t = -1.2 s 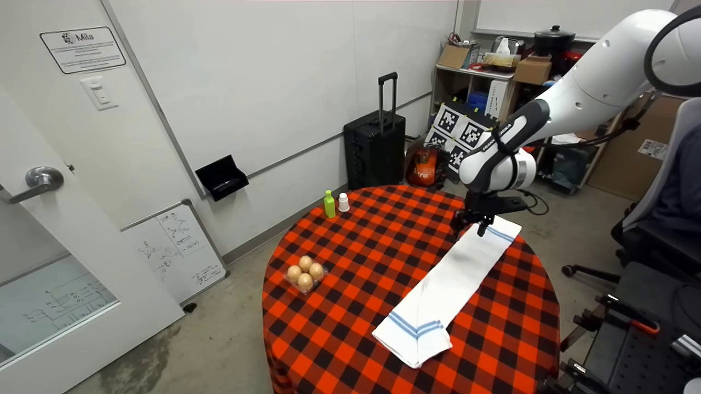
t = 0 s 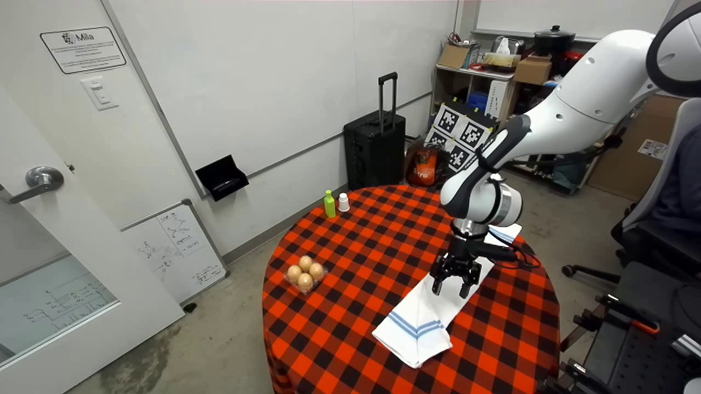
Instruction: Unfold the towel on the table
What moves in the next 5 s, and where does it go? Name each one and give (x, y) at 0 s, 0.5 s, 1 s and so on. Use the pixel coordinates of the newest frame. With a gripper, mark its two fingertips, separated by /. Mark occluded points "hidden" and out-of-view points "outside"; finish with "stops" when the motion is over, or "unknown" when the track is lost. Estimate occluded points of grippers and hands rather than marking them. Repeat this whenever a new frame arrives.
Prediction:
gripper: (462, 297)/(437, 295) (459, 321)/(434, 320) (456, 330)/(430, 330) (450, 333)/(425, 333) (440, 337)/(414, 337) (427, 330)/(402, 330) (407, 324)/(383, 325) (388, 319)/(364, 322) (386, 310)/(363, 316) (434, 290)/(417, 302) (471, 257)/(451, 273)

